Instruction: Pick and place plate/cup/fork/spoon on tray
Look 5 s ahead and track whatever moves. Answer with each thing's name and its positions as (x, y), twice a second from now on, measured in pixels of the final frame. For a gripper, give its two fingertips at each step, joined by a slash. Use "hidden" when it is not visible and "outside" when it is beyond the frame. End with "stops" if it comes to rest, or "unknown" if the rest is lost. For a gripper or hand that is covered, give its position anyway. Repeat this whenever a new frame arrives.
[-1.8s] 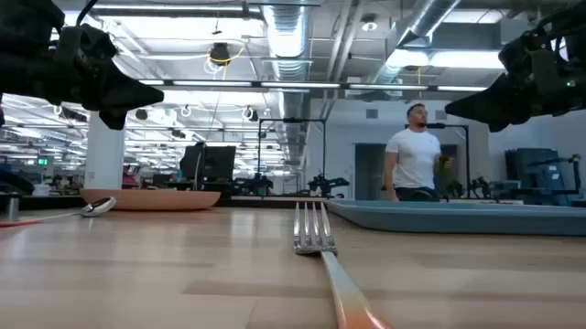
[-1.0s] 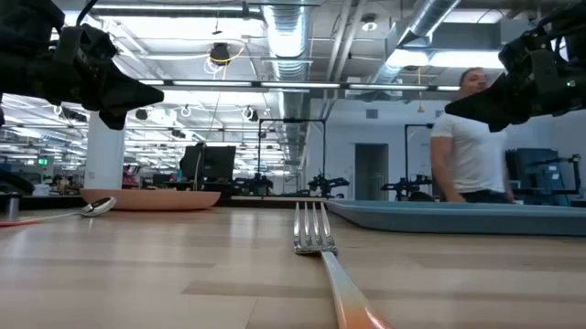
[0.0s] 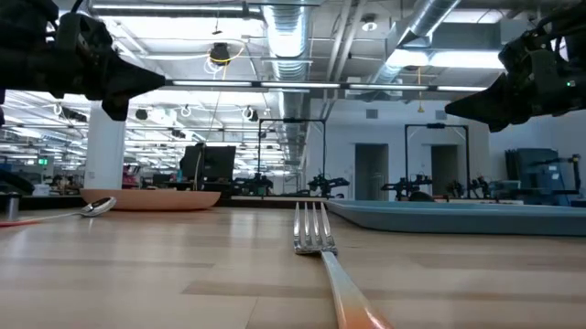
blue rectangular tray: (472, 218) (472, 218) (472, 218) (472, 218) (472, 218) (472, 218) (469, 218) (446, 213) (424, 207) (402, 203) (383, 202)
robot's left gripper: (165, 84)/(165, 84) (170, 94)/(170, 94) (220, 92)/(220, 92) (283, 135)/(283, 135) (327, 185)/(329, 183) (329, 211)/(344, 207) (328, 209)/(335, 207) (321, 206)/(323, 205) (324, 192)/(326, 191) (318, 168)/(320, 168) (304, 159)/(305, 159)

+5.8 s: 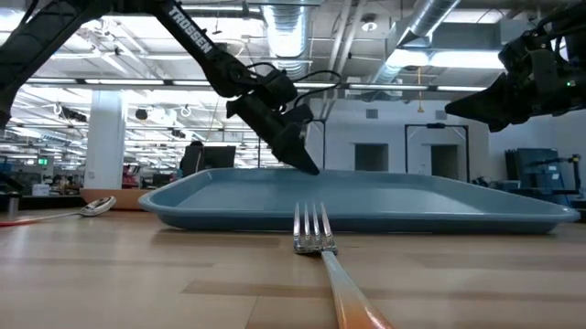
blue rectangular tray: (353, 202) (353, 207) (352, 211) (352, 214) (352, 214) (352, 214) (356, 215) (363, 217) stops
robot's left gripper: (318, 172)/(318, 172) (317, 174)/(318, 174) (320, 179)/(320, 179) (320, 174)/(320, 174) (264, 165)/(264, 165) (161, 170)/(161, 170) (176, 203)/(176, 203) (193, 184)/(193, 184) (212, 119)/(212, 119) (218, 116)/(218, 116) (219, 111)/(219, 111)
robot's right gripper: (447, 112)/(447, 113) (447, 113)/(447, 114) (447, 112)/(447, 113) (447, 112)/(447, 113) (447, 112)/(447, 113) (447, 112)/(447, 114) (447, 113)/(447, 114) (447, 113)/(447, 114) (447, 113)/(447, 114) (447, 110)/(446, 111) (445, 69)/(445, 70)

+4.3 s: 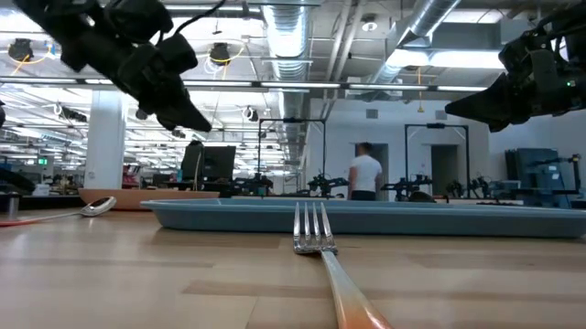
robot's left gripper: (211, 128)/(211, 128) (218, 114)/(218, 114) (220, 107)/(220, 107) (222, 91)/(222, 91) (239, 67)/(239, 67) (246, 79)/(246, 79) (245, 91)/(245, 91) (244, 95)/(244, 95) (244, 96)/(244, 96) (243, 97)/(243, 97) (239, 109)/(239, 109)
robot's right gripper: (447, 113)/(447, 114) (444, 80)/(444, 81) (436, 70)/(436, 71) (432, 50)/(432, 51) (522, 17)/(521, 19) outside outside outside outside (522, 34)/(520, 35) (414, 132)/(414, 132)

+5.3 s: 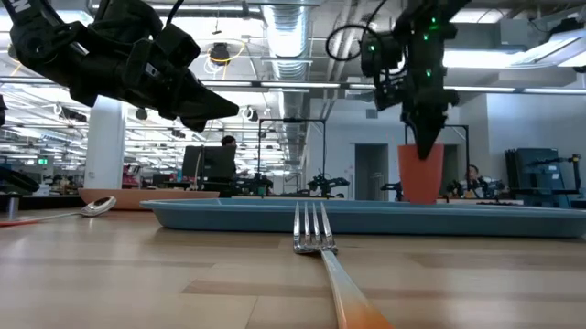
robot's left gripper: (238, 111)/(238, 111) (239, 111)/(239, 111) (239, 111)/(239, 111) (239, 111)/(239, 111) (236, 118)/(236, 118) (240, 114)/(240, 114) (231, 147)/(231, 147) (143, 140)/(143, 140) (65, 184)/(74, 184) (64, 214)/(78, 214) (59, 221)/(65, 221)
robot's right gripper: (425, 162)/(424, 162) (428, 172)/(428, 172) (427, 172)/(426, 173) (423, 163)/(421, 165) (424, 127)/(423, 130) (370, 84)/(369, 85) (345, 83)/(345, 84) (359, 59)/(359, 59) (363, 48)/(362, 49) stops

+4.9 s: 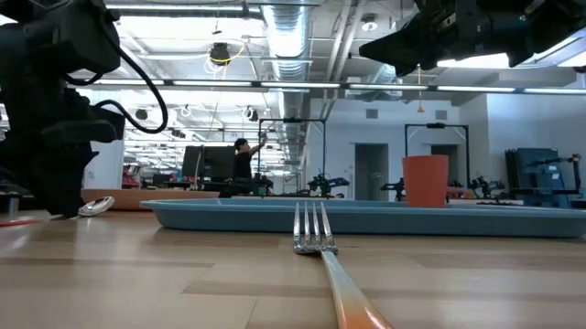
metal spoon with red handle: (60, 214) (66, 212) (106, 161) (166, 173) (226, 186) (225, 199) (225, 202) stops
robot's left gripper: (59, 220)/(68, 221) (56, 216)/(57, 216) (132, 162)/(132, 162) (223, 153)/(223, 153) (232, 186)/(233, 185) (223, 193)/(225, 192) (236, 185)/(238, 184) (262, 184)/(262, 184) (260, 181)/(260, 181) (251, 202)/(251, 202) (247, 200)/(247, 200)

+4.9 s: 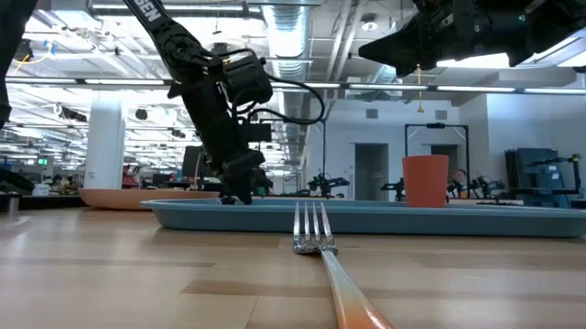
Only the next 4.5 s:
peach round plate: (149, 199) (149, 199) (149, 199) (156, 188) (201, 144) (297, 147) (347, 172) (366, 175) (372, 179) (374, 195)
robot's left gripper: (248, 203)/(248, 203) (195, 167)/(195, 167) (164, 192)/(166, 198) (151, 197)/(151, 197) (207, 112)/(207, 112) (300, 104)/(300, 104) (336, 172)/(336, 172) (366, 170)/(366, 170) (372, 170)/(373, 170) (371, 170)/(372, 170)
robot's right gripper: (361, 51)/(360, 52) (362, 56)/(361, 57) (361, 55)/(361, 56) (361, 55)/(361, 56) (364, 61)/(363, 62) (411, 50)/(410, 50) (430, 37)/(430, 38) stops

